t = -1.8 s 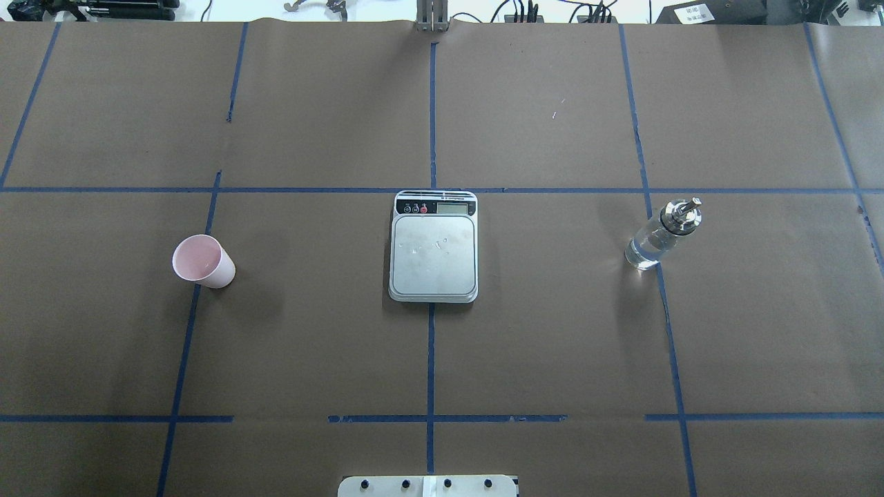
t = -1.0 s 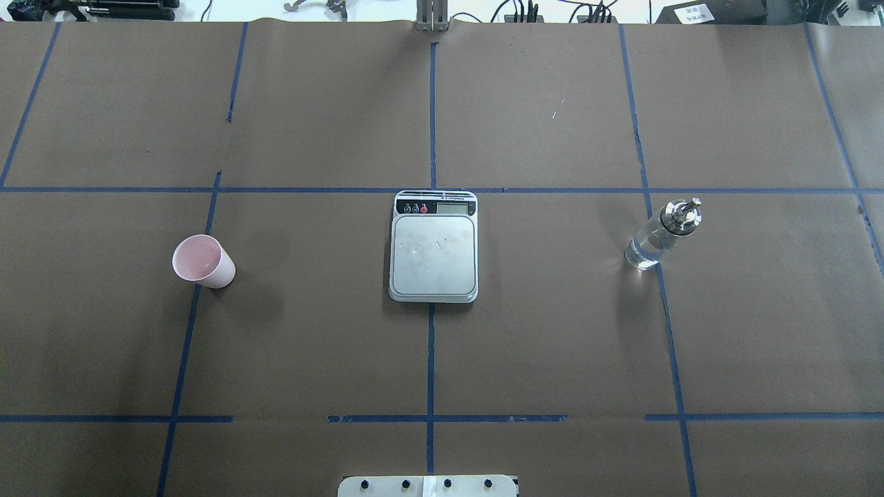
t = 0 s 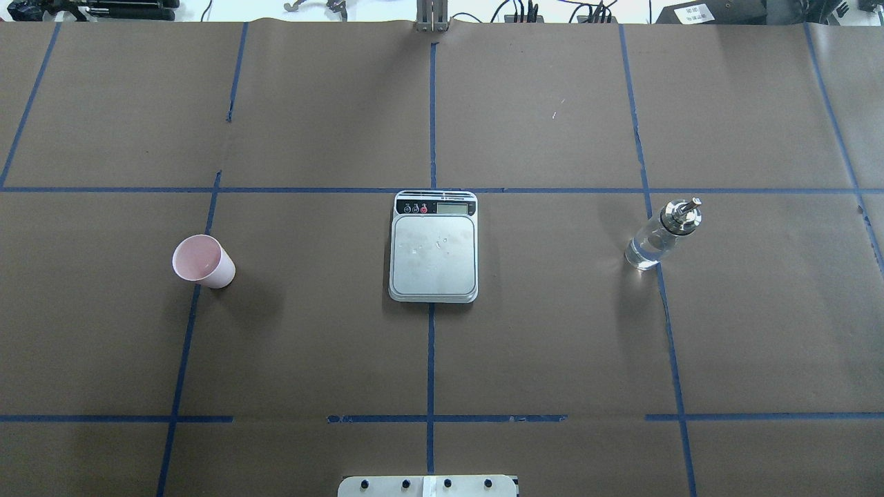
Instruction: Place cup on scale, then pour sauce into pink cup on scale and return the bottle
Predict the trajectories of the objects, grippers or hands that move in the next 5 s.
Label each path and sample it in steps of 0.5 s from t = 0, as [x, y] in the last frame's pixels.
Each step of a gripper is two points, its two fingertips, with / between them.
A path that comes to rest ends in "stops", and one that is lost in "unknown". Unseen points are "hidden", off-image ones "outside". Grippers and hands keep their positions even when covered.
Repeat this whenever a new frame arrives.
robot's left gripper: outside outside/[24, 169] [62, 215]/[122, 211] [120, 244]/[175, 236] [141, 258]/[194, 252] [144, 261]/[197, 255] [153, 265]/[205, 260] [154, 266]/[206, 261] [157, 265]/[205, 261] [175, 262]/[200, 260] [182, 263]/[195, 261]

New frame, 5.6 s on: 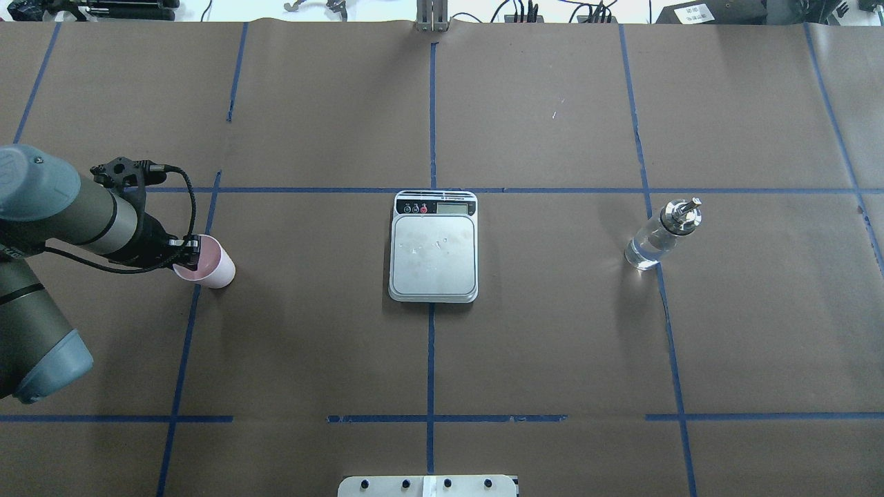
pink cup: [203, 261] [207, 262] [221, 254] [281, 233] [372, 204] [437, 216] [437, 227] [434, 238] [434, 246] stops
robot's left gripper: [183, 267]/[197, 266] [189, 268]/[194, 268] [196, 265]/[199, 265] [255, 243]/[257, 243] [352, 218]/[354, 217] [419, 230]/[421, 229] [422, 239]/[424, 239] [411, 250]/[413, 249] [416, 260]/[418, 259] stops

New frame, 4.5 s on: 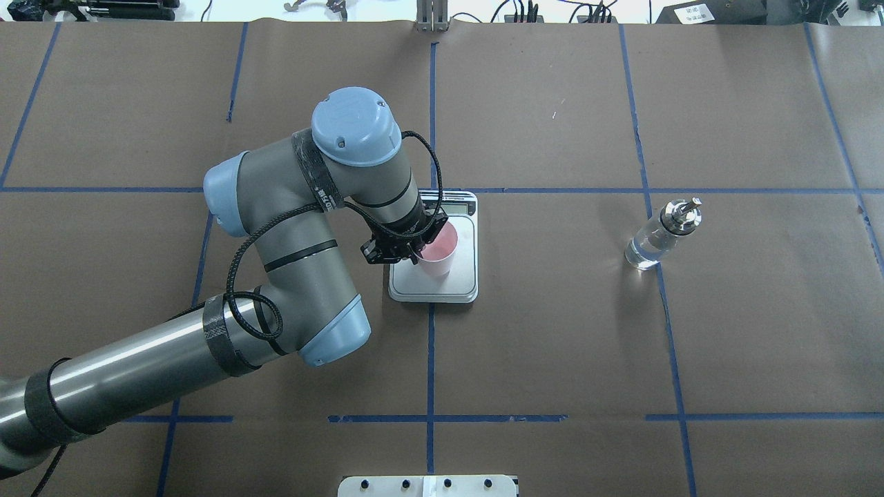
robot's left gripper: [416, 260]/[418, 259] [413, 261]/[417, 259] [397, 266]/[436, 244] [364, 257]/[421, 230] [258, 216]/[325, 210] [94, 110]/[161, 133] outside outside outside outside outside
robot's right gripper: outside outside outside outside outside outside outside [795, 172]/[858, 184] [749, 195]/[813, 200] [727, 183]/[791, 183] [697, 228]/[759, 225]

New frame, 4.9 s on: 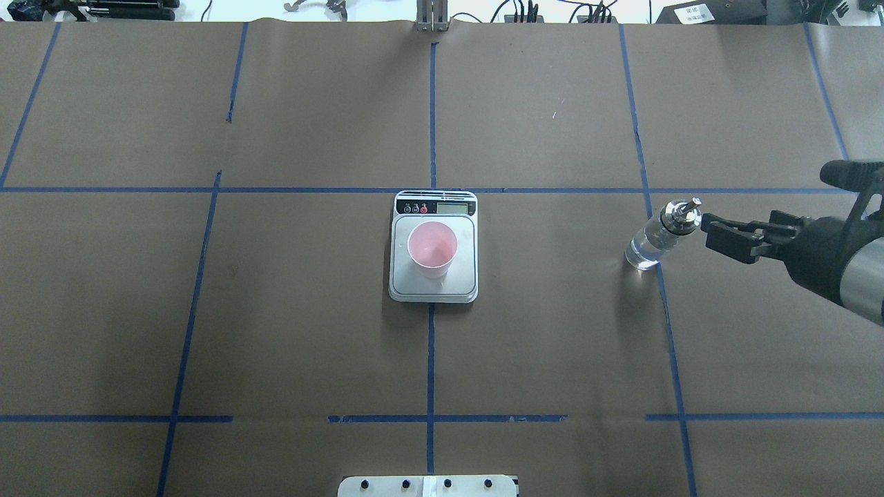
robot's right gripper: [702, 222]/[764, 218] [673, 256]/[733, 255] [656, 271]/[711, 269] [652, 270]/[707, 265] [656, 269]/[712, 264] [635, 269]/[689, 264] [641, 261]/[696, 257] [646, 261]/[700, 257] [641, 260]/[694, 256] [637, 255]/[689, 251] [630, 245]/[682, 242]

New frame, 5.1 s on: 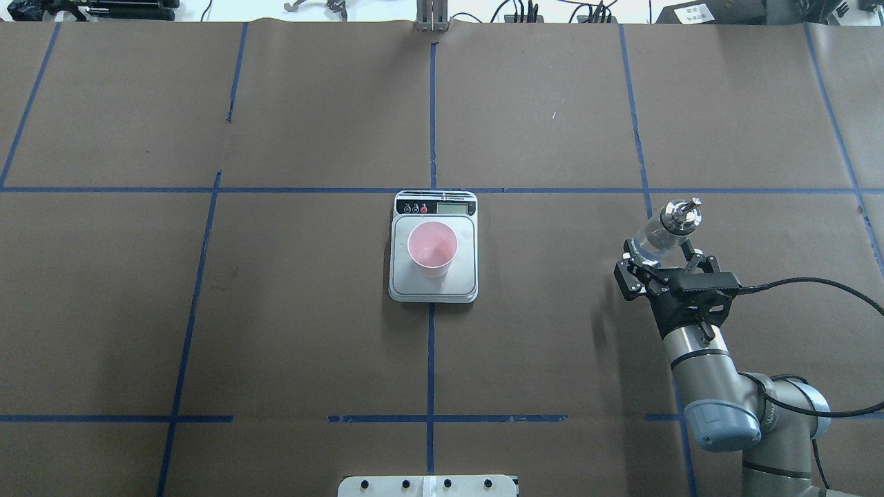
clear glass bottle with metal spout: [660, 235] [660, 235] [660, 234] [660, 231] [659, 227] [655, 217] [651, 201] [640, 182] [619, 162] [600, 153] [586, 158]
robot's right gripper: [629, 243]/[681, 240] [633, 229]/[686, 226] [632, 225]/[685, 222] [627, 225]/[679, 222] [631, 220]/[668, 217] [624, 209]/[661, 206] [623, 197]/[662, 187] [614, 178]/[656, 159] [596, 161]/[638, 138] [587, 148]/[624, 124] [577, 153]/[607, 129]

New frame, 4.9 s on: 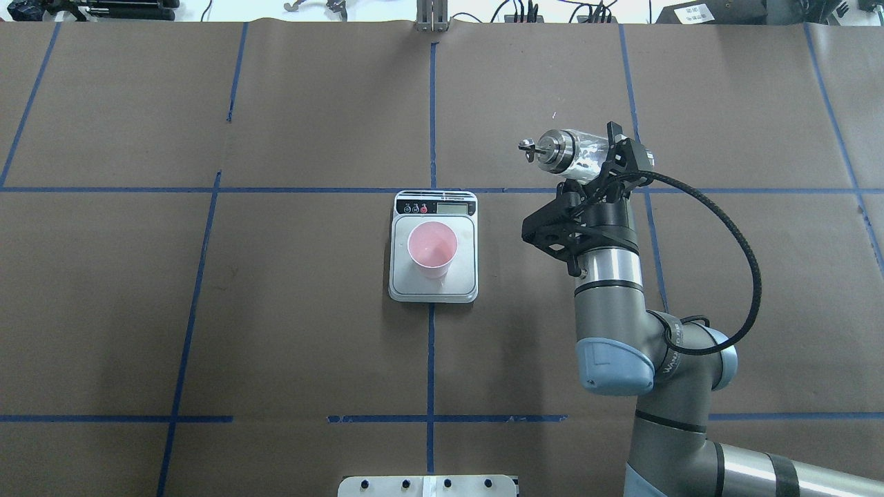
clear glass bottle with metal spout: [586, 156] [585, 170] [574, 188] [558, 196] [559, 199] [544, 202] [533, 206] [530, 208] [535, 211] stops
robot's right gripper: [578, 152]/[610, 128] [577, 161]/[601, 138] [567, 179]/[586, 159] [555, 184]/[572, 165] [557, 188]/[570, 169] [549, 189]/[559, 171] [532, 193]/[538, 176] [533, 196]/[537, 180] [537, 198]/[541, 182] stops

